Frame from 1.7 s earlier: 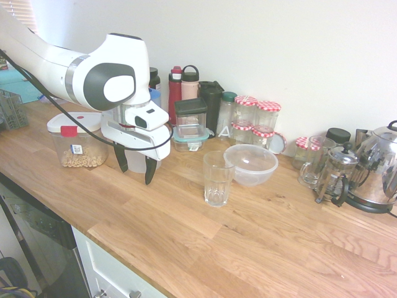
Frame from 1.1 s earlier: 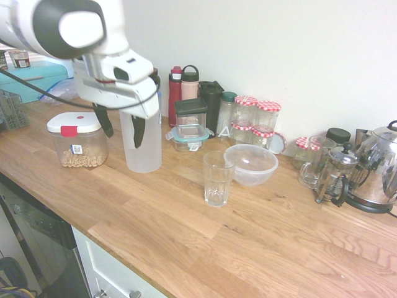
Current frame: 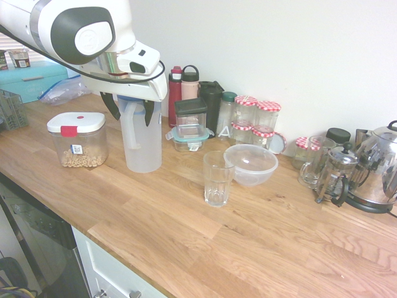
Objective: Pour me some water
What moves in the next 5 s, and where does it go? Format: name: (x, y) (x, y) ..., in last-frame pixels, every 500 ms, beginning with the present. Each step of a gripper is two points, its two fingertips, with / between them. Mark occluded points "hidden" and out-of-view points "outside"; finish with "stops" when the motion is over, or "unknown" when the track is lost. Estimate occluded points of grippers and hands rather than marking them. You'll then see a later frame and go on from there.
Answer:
translucent pitcher with blue lid: (140, 130) (140, 130) (140, 130) (138, 129) (131, 120) (128, 128) (147, 154) (180, 172) (212, 179) (245, 187) (266, 185)
gripper: (147, 122)/(120, 116) (144, 121)/(123, 117) (136, 119)/(127, 118) (133, 117)/(129, 116) (123, 103)/(118, 102) (118, 107)/(112, 107) (151, 135)/(144, 135) (233, 157)/(225, 158) (268, 156)/(262, 157) (266, 145)/(260, 147) (278, 132)/(273, 135)

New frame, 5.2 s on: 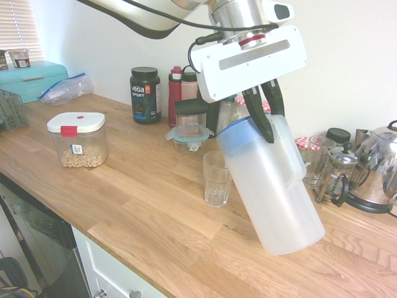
translucent pitcher with blue lid: (270, 184) (275, 185) (267, 184) (266, 175) (269, 157) (263, 151) (230, 154) (170, 124) (129, 106) (129, 115) (128, 122)
gripper: (278, 131)/(273, 134) (282, 131)/(277, 133) (271, 131)/(267, 133) (270, 137)/(266, 139) (284, 110)/(278, 113) (298, 87)/(290, 89) (239, 147)/(231, 146) (147, 94)/(142, 93) (110, 91)/(106, 90) (115, 104)/(112, 103) (116, 111)/(113, 111)

